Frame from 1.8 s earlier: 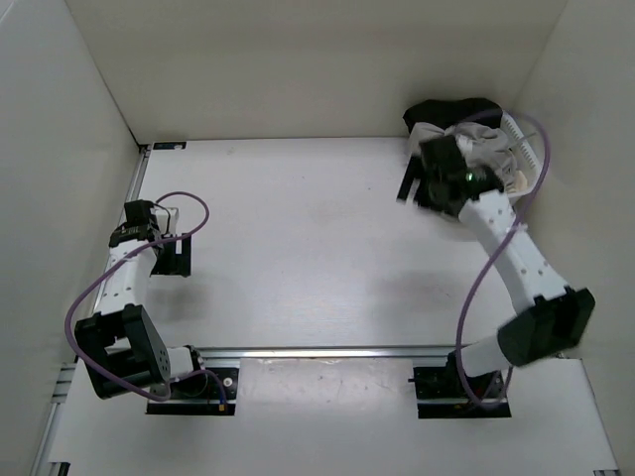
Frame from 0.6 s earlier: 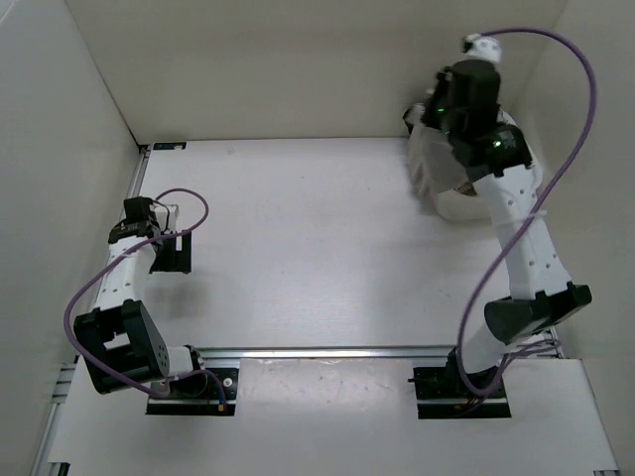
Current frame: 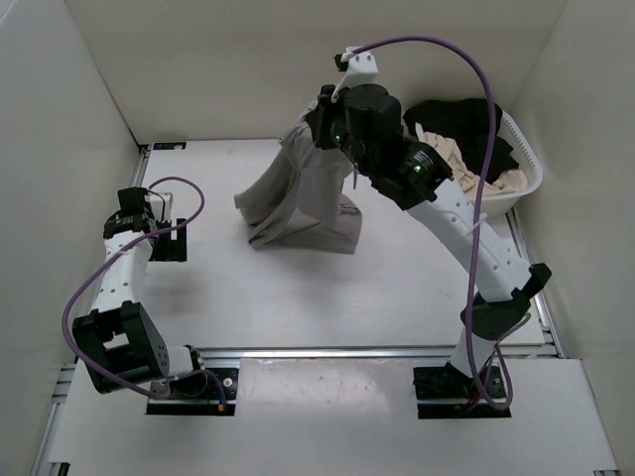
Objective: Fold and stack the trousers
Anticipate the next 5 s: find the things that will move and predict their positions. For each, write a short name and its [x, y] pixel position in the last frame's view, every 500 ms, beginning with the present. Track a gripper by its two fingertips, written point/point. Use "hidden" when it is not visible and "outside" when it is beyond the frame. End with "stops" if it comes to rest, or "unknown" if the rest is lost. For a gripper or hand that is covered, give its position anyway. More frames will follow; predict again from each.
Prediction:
grey trousers: [303, 195] [296, 232] [300, 232] [303, 232] [305, 226] [303, 218] [294, 248] [293, 250] [292, 248] [282, 255] [271, 267]
robot's left gripper: [148, 259]/[181, 259] [156, 254]/[187, 256] [218, 252]/[241, 266] [252, 245]/[253, 246] [150, 186]/[154, 187] [138, 165]/[142, 166] [140, 169]/[171, 181] [324, 223]/[333, 253] [362, 265]/[363, 268] [334, 230]/[338, 245] [234, 270]/[246, 299]
robot's right gripper: [309, 116]/[312, 116] [329, 239]/[360, 231] [343, 216]/[370, 220] [346, 222]/[346, 222] [403, 183]/[403, 183] [399, 189]/[399, 189] [337, 190]/[368, 189] [412, 212]/[447, 224] [452, 229]/[487, 249] [427, 243]/[459, 260] [359, 250]/[389, 260]

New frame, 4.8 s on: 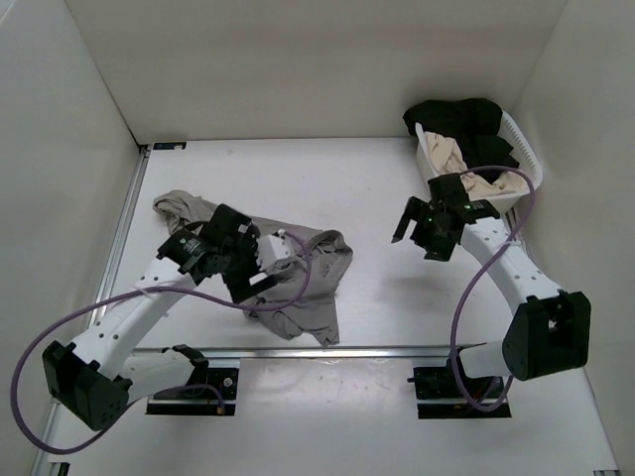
grey trousers: [271, 266] [272, 270] [288, 263] [311, 252] [313, 252] [313, 252] [312, 252] [311, 252] [315, 253] [327, 254] [322, 221]
robot's left gripper: [243, 262]/[253, 293] [267, 274]/[274, 303] [264, 320]/[264, 320] [230, 273]/[234, 280] [280, 269]/[286, 298] [277, 266]/[290, 291] [274, 268]/[288, 293] [270, 265]/[284, 291] [323, 286]/[324, 316] [308, 295]/[308, 296] [173, 189]/[174, 190]
robot's right gripper: [393, 241]/[423, 255] [337, 255]/[364, 261] [385, 249]/[385, 249] [410, 239]/[431, 245] [385, 242]/[408, 247] [330, 271]/[352, 273] [337, 276]/[361, 278] [339, 266]/[339, 266] [409, 267]/[409, 267] [469, 264]/[469, 264] [480, 228]/[480, 228]

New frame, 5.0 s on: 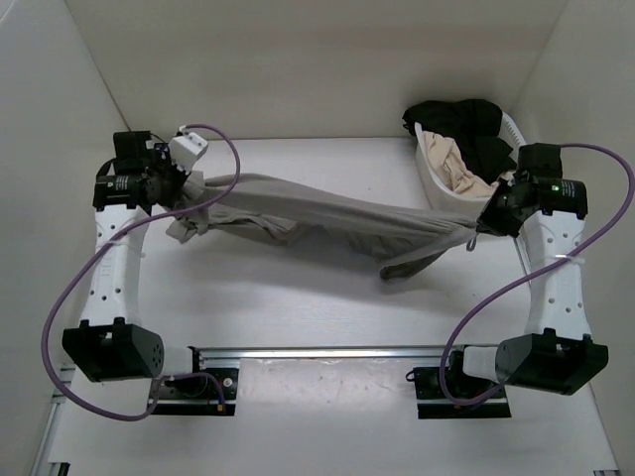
grey trousers: [321, 219] [336, 264] [335, 266] [331, 264] [324, 258] [315, 259] [306, 260] [296, 258] [296, 258] [300, 261] [310, 265]
robot's left gripper: [173, 189]/[174, 190] [141, 255]/[151, 259] [136, 248]/[161, 260] [210, 255]/[221, 277] [159, 219]/[159, 219] [137, 259]/[138, 259] [138, 258]/[138, 258] [142, 265]/[144, 264] [143, 267]/[146, 266] [127, 244]/[136, 243] [129, 290]/[150, 291]
robot's right gripper: [480, 228]/[480, 228] [470, 240]/[470, 240] [465, 249]/[465, 249] [458, 263]/[458, 263] [478, 268]/[478, 268] [474, 265]/[474, 265] [443, 232]/[458, 242] [408, 273]/[437, 286] [394, 291]/[405, 297] [429, 306]/[429, 306] [455, 307]/[455, 307]

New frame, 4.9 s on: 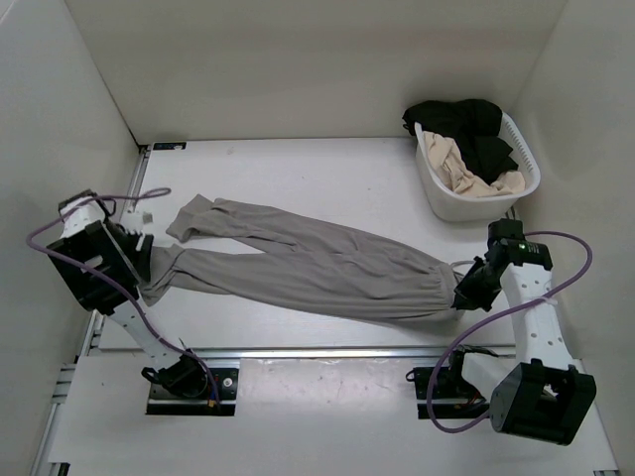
grey trousers: [310, 265] [310, 265] [310, 265] [313, 265] [314, 265] [315, 264] [321, 246] [324, 235] [304, 279] stops
robot's left gripper: [128, 278]/[149, 279] [122, 293]/[144, 296] [111, 292]/[134, 291] [131, 282]/[150, 282] [105, 285]/[133, 286] [122, 294]/[146, 292] [134, 275]/[134, 275] [119, 253]/[119, 253] [118, 299]/[118, 299] [106, 286]/[135, 288] [129, 249]/[152, 249]
robot's right gripper: [455, 307]/[455, 307] [458, 303]/[458, 303] [461, 304]/[461, 304] [470, 302]/[470, 302] [478, 297]/[478, 297] [478, 297]/[478, 297] [478, 281]/[478, 281] [499, 234]/[499, 234] [484, 309]/[484, 309] [473, 315]/[473, 315] [472, 313]/[472, 313]

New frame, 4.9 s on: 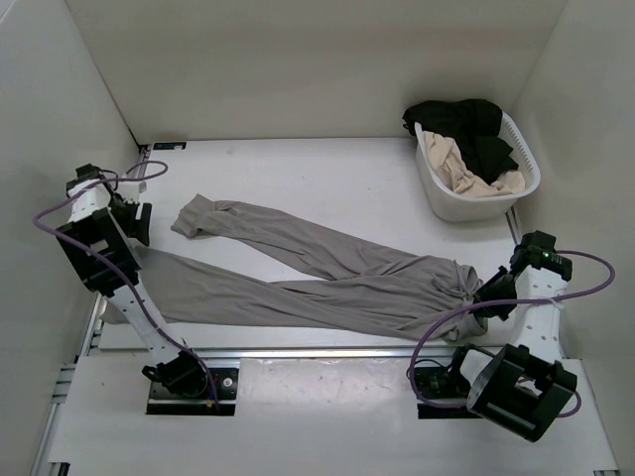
grey trousers: [301, 281] [301, 281] [311, 239] [310, 274] [307, 284] [307, 288] [307, 289] [307, 289] [305, 288] [297, 285] [296, 284]
robot's left gripper: [124, 242]/[148, 244] [145, 258]/[145, 258] [116, 202]/[116, 202] [120, 286]/[120, 286] [110, 323]/[110, 323] [96, 325]/[111, 326] [115, 259]/[139, 265] [163, 215]/[187, 217] [185, 236]/[185, 236] [131, 269]/[147, 271] [146, 212]/[168, 215]
robot's right gripper: [472, 313]/[472, 313] [476, 307]/[476, 307] [518, 239]/[518, 239] [494, 313]/[494, 313] [481, 331]/[481, 331] [491, 337]/[503, 364] [519, 287]/[541, 319] [484, 261]/[506, 285] [466, 273]/[479, 284] [476, 278]/[476, 278] [474, 271]/[474, 271]

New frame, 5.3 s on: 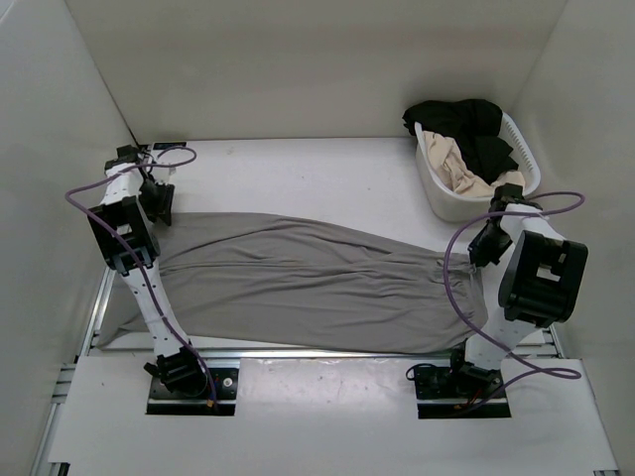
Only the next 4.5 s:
grey trousers: [296, 284] [303, 270] [308, 263] [308, 265] [309, 265] [309, 265] [309, 265] [308, 264] [308, 258] [300, 274]
robot's left gripper: [159, 223]/[170, 224] [162, 202]/[162, 202] [167, 189]/[167, 189] [174, 220]/[174, 220] [175, 223]/[175, 223] [175, 223]/[175, 223] [175, 223]/[175, 223] [175, 224]/[175, 224] [141, 174]/[141, 174] [116, 259]/[116, 259]
robot's right gripper: [475, 266]/[475, 266] [490, 228]/[490, 228] [482, 257]/[482, 257] [475, 256]/[491, 268] [477, 239]/[491, 249] [510, 228]/[528, 241] [475, 229]/[491, 242] [480, 236]/[480, 237] [503, 213]/[503, 213] [499, 258]/[499, 258]

